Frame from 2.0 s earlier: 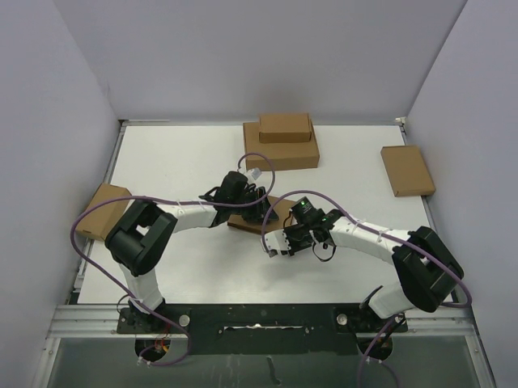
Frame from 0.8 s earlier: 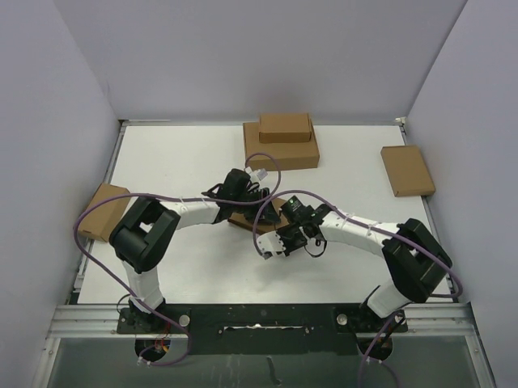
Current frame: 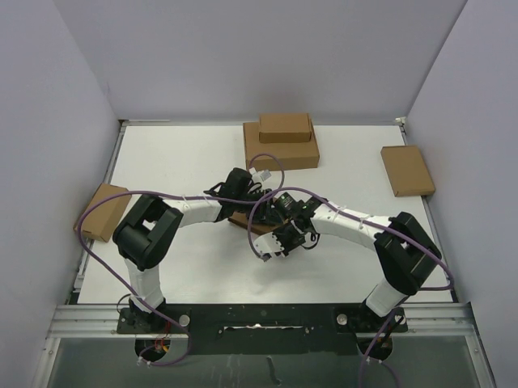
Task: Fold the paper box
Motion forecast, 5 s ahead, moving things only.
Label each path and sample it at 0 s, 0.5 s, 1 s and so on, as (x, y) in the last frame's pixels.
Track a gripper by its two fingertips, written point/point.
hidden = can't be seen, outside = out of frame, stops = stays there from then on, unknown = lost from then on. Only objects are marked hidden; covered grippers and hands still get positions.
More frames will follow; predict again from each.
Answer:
robot's left gripper: (275, 224)/(282, 223) (275, 225)/(282, 224) (275, 225)/(282, 224) (275, 225)/(282, 224) (275, 225)/(282, 224) (275, 225)/(282, 224) (271, 213)/(278, 212) (258, 234)/(264, 240) (252, 234)/(263, 237) (253, 240)/(265, 237) (256, 236)/(266, 232)
robot's right gripper: (285, 246)/(284, 244) (282, 247)/(280, 245) (277, 247)/(276, 245) (275, 246)/(274, 245) (274, 247)/(273, 245) (275, 247)/(271, 241) (285, 242)/(280, 233) (300, 214)/(302, 202) (299, 215)/(303, 207) stops

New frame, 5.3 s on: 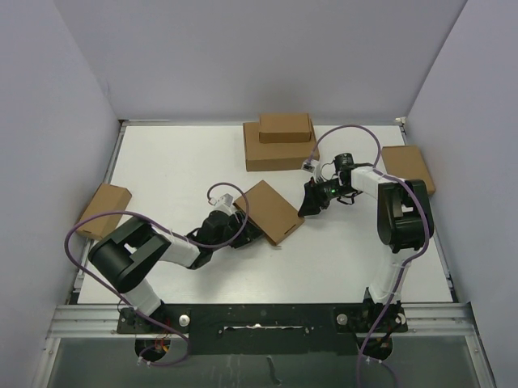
robot's left gripper: (254, 235)/(262, 232) (253, 235)/(258, 233) (253, 235)/(256, 233) (251, 236)/(258, 233) (218, 203)/(236, 199) (235, 186)/(249, 188) (240, 198)/(250, 199) (242, 208)/(251, 208) stops
robot's right gripper: (299, 214)/(303, 210) (299, 215)/(303, 212) (299, 215)/(303, 212) (300, 213)/(305, 207) (297, 219)/(296, 206) (287, 245)/(281, 231) (283, 253)/(276, 240) (288, 255)/(280, 244) (289, 260)/(283, 254) (289, 256)/(285, 252) (287, 253)/(285, 250)

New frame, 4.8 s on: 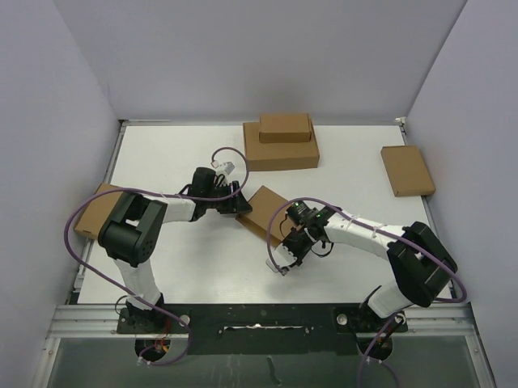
robot's left gripper: (242, 209)/(251, 209) (243, 209)/(251, 209) (243, 210)/(252, 209) (243, 210)/(252, 210) (242, 210)/(252, 209) (237, 207)/(250, 210) (276, 253)/(282, 267) (291, 242)/(297, 255) (286, 248)/(292, 258) stops
robot's right gripper: (288, 253)/(284, 250) (286, 255)/(284, 252) (286, 254)/(284, 252) (289, 252)/(284, 246) (304, 248)/(293, 223) (309, 239)/(305, 212) (309, 212)/(316, 201) (308, 213)/(314, 210) (309, 216)/(312, 215) stops

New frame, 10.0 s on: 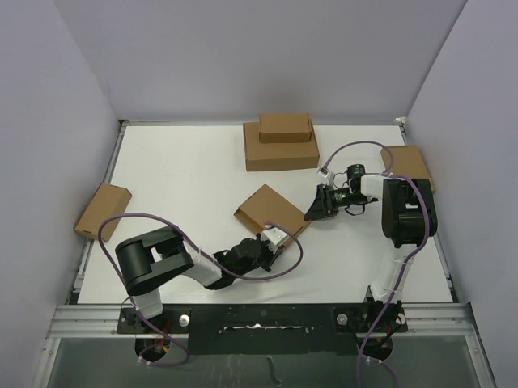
robot's left gripper: (282, 249)/(283, 250) (281, 249)/(283, 250) (281, 249)/(282, 251) (280, 249)/(281, 251) (280, 249)/(281, 251) (279, 249)/(281, 250) (279, 248)/(281, 249) (283, 246)/(285, 247) (280, 245)/(286, 249) (263, 236)/(282, 245) (250, 250)/(272, 242)

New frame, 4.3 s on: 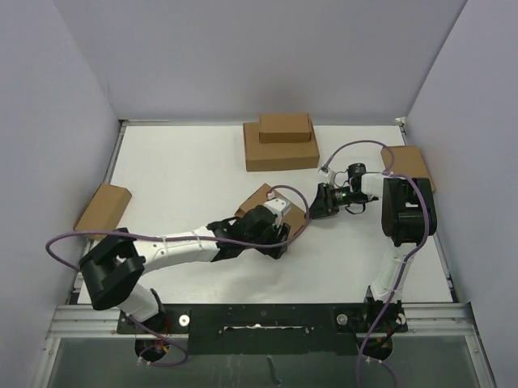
robot's left gripper: (271, 239)/(285, 247) (244, 252)/(267, 249) (262, 251)/(280, 236) (272, 252)/(284, 238) (280, 245)/(283, 241) (279, 247)/(286, 240) (239, 240)/(261, 228) (221, 224)/(241, 213) (237, 216)/(248, 207) (242, 211)/(244, 209) (240, 219)/(248, 213)

